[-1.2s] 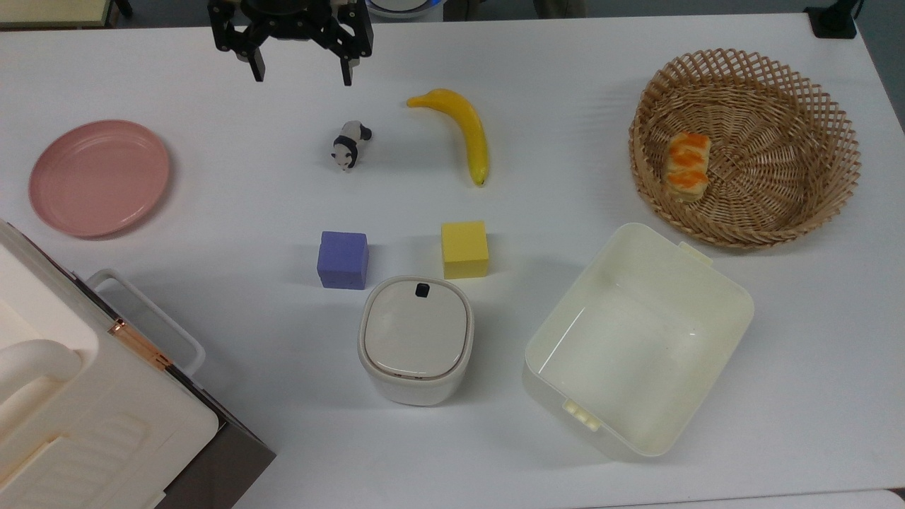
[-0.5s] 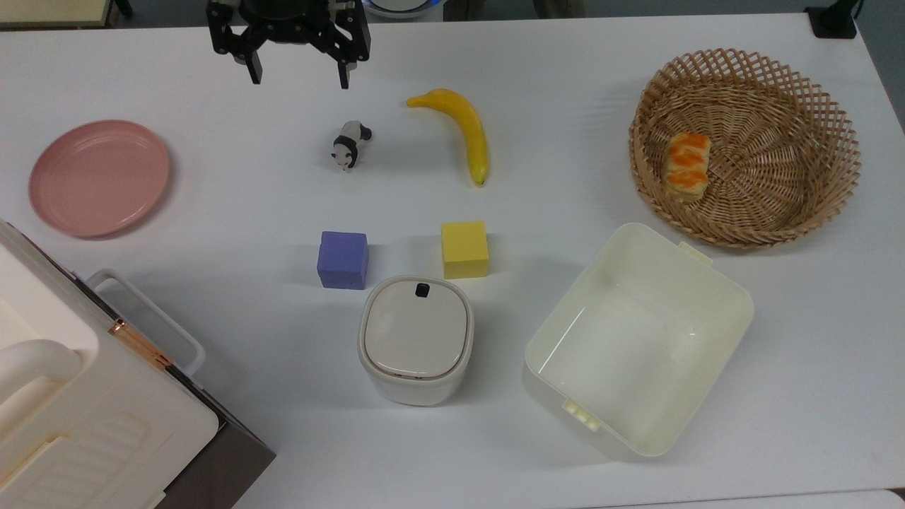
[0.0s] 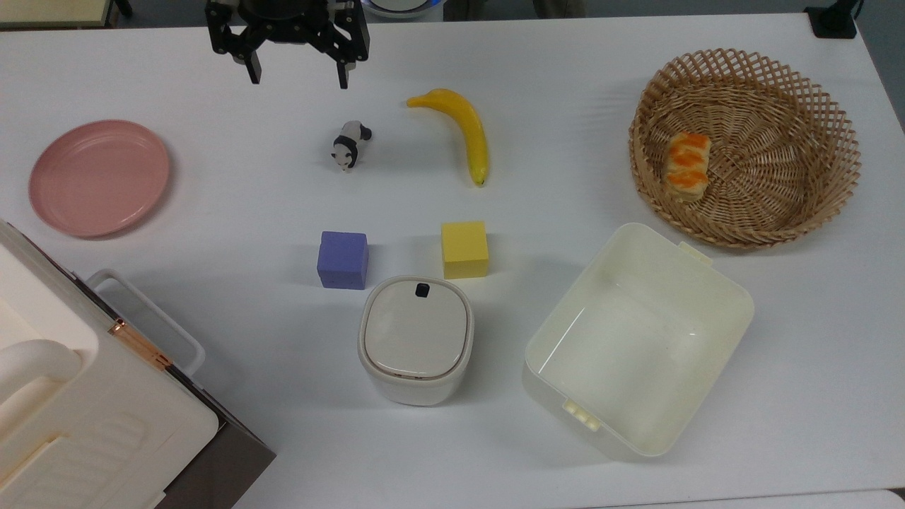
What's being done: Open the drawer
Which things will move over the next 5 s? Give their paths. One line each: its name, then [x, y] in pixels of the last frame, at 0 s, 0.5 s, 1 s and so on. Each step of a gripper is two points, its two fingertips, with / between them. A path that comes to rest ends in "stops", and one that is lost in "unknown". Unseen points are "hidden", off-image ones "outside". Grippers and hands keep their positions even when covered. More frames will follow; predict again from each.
gripper: [260, 80]/[339, 83] [260, 94]/[339, 98] [261, 115]/[339, 120] [254, 108]/[333, 114] [247, 96]/[325, 103] [260, 101]/[338, 106] [261, 102]/[338, 108] [249, 123]/[326, 111] [171, 214]/[246, 191] [141, 295]/[214, 277] [146, 309]/[200, 295]

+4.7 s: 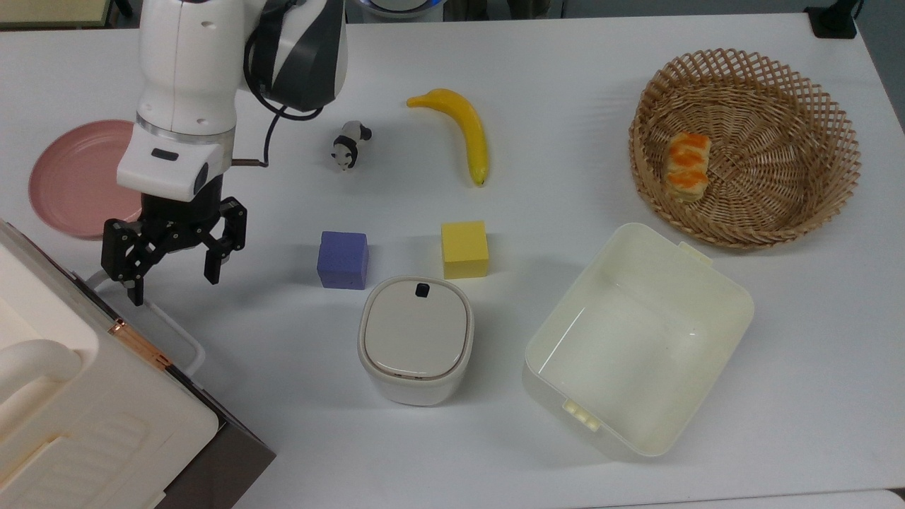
wooden drawer with white handle: [76, 385] [76, 385] [76, 385] [79, 382] [99, 362] [131, 332] [151, 315] stops
gripper: [138, 301]/[209, 283] [147, 315]/[192, 303] [142, 323]/[170, 315] [145, 321]/[159, 317] [164, 300]/[177, 296] [212, 257]/[222, 254] [242, 236]/[255, 231] [247, 233]/[296, 221] [299, 190]/[372, 186] [322, 103]/[398, 102] [297, 78]/[375, 80]

